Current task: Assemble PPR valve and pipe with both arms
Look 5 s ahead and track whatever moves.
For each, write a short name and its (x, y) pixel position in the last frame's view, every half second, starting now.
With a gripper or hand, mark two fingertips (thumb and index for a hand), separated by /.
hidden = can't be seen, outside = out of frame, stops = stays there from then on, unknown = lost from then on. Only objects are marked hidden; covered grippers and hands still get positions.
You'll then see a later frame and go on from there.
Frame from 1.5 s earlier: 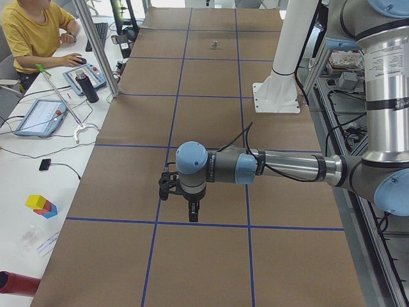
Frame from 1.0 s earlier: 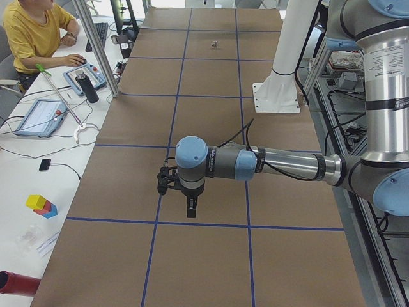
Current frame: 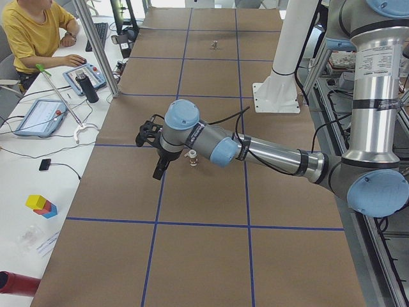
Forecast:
white and brass PPR valve: (192, 158) (192, 158) (192, 158) (192, 158) (192, 158) (192, 158) (192, 158) (192, 158) (192, 158) (190, 147) (187, 135)
robot's left gripper: (158, 175)/(168, 156) (172, 162)/(179, 144) (186, 160)/(191, 144) (193, 162)/(196, 149) (193, 160)/(196, 149) (192, 159)/(195, 150) (192, 160)/(195, 151) (192, 161)/(195, 152) (192, 161)/(195, 152) (192, 158)/(194, 151) (187, 137)/(189, 131)
robot's right gripper: (196, 4)/outside (195, 10)/(193, 5) stops

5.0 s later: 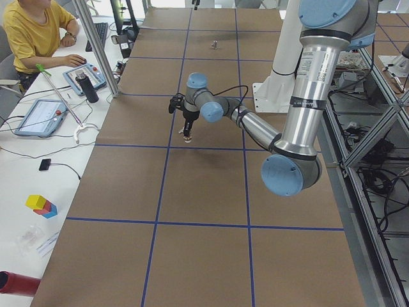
white and brass PPR valve: (187, 134) (189, 117) (191, 99) (192, 89) (194, 87) (194, 89) (194, 90) hidden hidden hidden hidden
hand on the right: (79, 56)/(86, 60) (79, 56)/(86, 60) (79, 56)/(86, 60) (79, 56)/(86, 60) (79, 56)/(86, 60) (79, 56)/(86, 60) (78, 55)/(86, 59) (77, 54)/(84, 58) (75, 53)/(83, 56) (74, 51)/(81, 54) (75, 39)/(81, 39)
robot's left gripper: (186, 136)/(188, 130) (189, 110)/(190, 105) (190, 95)/(190, 90) (194, 88)/(194, 84) (195, 88)/(194, 84) (194, 90)/(194, 85) (194, 91)/(194, 82) (192, 87)/(193, 77) (190, 102)/(196, 92) (183, 117)/(192, 106) (184, 126)/(192, 115)
robot's right gripper: (196, 12)/(193, 6) (196, 12)/(193, 6) (196, 12)/(193, 6) (196, 12)/(193, 7) (196, 12)/(193, 7) (196, 12)/(193, 7) (196, 12)/(193, 7) (195, 12)/(193, 7) (194, 17)/(193, 12) (205, 25)/(204, 20) (209, 39)/(209, 33)

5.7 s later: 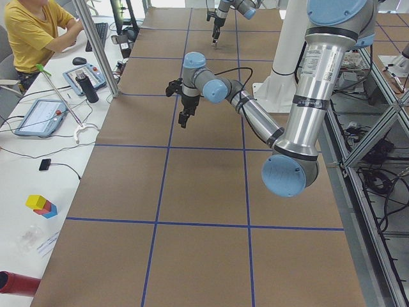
small metal pipe fitting: (215, 45) (215, 45) (215, 45) (211, 46) (204, 47) (197, 49) (193, 54) (191, 61) (192, 69) (194, 76) (194, 78)
hand on the right: (77, 22)/(82, 17) (65, 17)/(69, 10) (53, 11)/(56, 4) (46, 8)/(49, 1) stops
robot's left gripper: (184, 128)/(192, 116) (184, 128)/(192, 117) (183, 128)/(192, 117) (183, 129)/(191, 117) (174, 144)/(182, 131) (180, 192)/(189, 175) (193, 228)/(200, 205) (194, 231)/(202, 207) stops
robot's right gripper: (214, 44)/(213, 38) (215, 46)/(214, 42) (215, 47)/(215, 44) (213, 46)/(213, 44) (205, 48)/(205, 46) (197, 49)/(197, 47) (190, 51)/(190, 49) (190, 59)/(190, 57) (193, 68)/(194, 65) (195, 76)/(195, 73) (194, 78)/(195, 75)

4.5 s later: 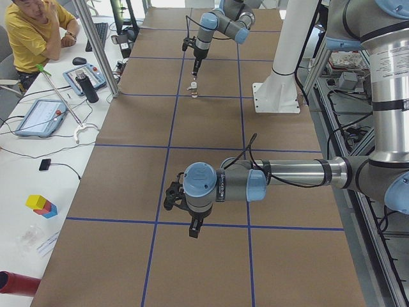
hand on the right: (45, 10)/(46, 3) (45, 10)/(47, 2) (46, 9)/(47, 2) (46, 8)/(48, 1) (58, 26)/(62, 23) (72, 44)/(78, 46) (79, 55)/(87, 59) stops
robot's right gripper: (195, 76)/(195, 73) (194, 78)/(195, 75) (193, 79)/(193, 76) (192, 80)/(192, 77) (191, 80)/(192, 77) (192, 80)/(192, 77) (192, 81)/(193, 78) (193, 81)/(193, 79) (192, 83)/(194, 77) (191, 83)/(193, 73) (179, 68)/(180, 58)

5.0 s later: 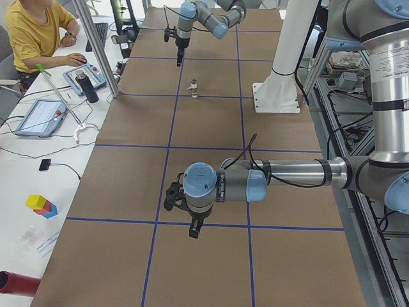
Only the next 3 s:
hand on the right: (79, 55)/(87, 59) (79, 55)/(87, 59) (79, 55)/(87, 59) (79, 55)/(87, 59) (78, 53)/(85, 57) (62, 36)/(68, 35) (46, 18)/(50, 12)
robot's left gripper: (196, 231)/(203, 207) (194, 233)/(199, 209) (188, 230)/(193, 207) stops
robot's right gripper: (179, 66)/(180, 57) (178, 38)/(176, 30) (187, 27)/(184, 20) (200, 16)/(198, 10) (202, 5)/outside (204, 4)/outside (205, 5)/outside

